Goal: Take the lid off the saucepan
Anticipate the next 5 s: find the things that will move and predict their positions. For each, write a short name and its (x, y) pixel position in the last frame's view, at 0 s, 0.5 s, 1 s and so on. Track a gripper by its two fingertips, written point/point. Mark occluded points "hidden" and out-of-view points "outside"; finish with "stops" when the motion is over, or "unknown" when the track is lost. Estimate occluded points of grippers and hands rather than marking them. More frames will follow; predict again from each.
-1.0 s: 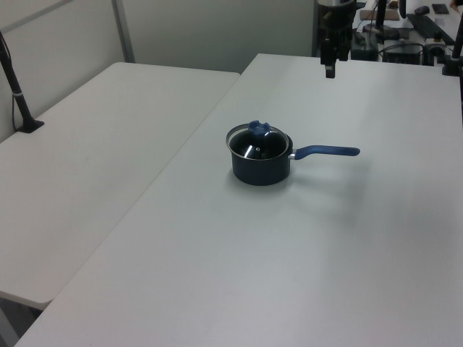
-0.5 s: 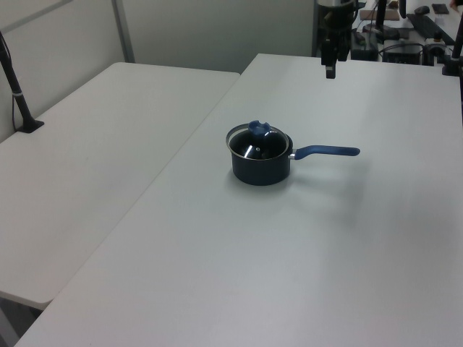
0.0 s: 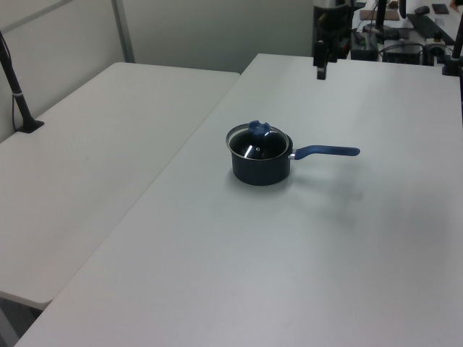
glass lid with blue knob: (258, 140) (258, 140) (258, 140) (258, 140) (258, 140) (258, 140) (258, 140) (258, 139) (272, 134) (324, 124) (328, 153)
gripper: (333, 63)/(322, 79) (298, 83)/(287, 99) (272, 110)/(261, 126) (263, 118)/(253, 134) (263, 119)/(253, 134) (263, 118)/(254, 133) (264, 121)/(255, 136) (264, 123)/(255, 137) (270, 117)/(263, 128) (324, 106)/(321, 117) (331, 140)/(329, 152)

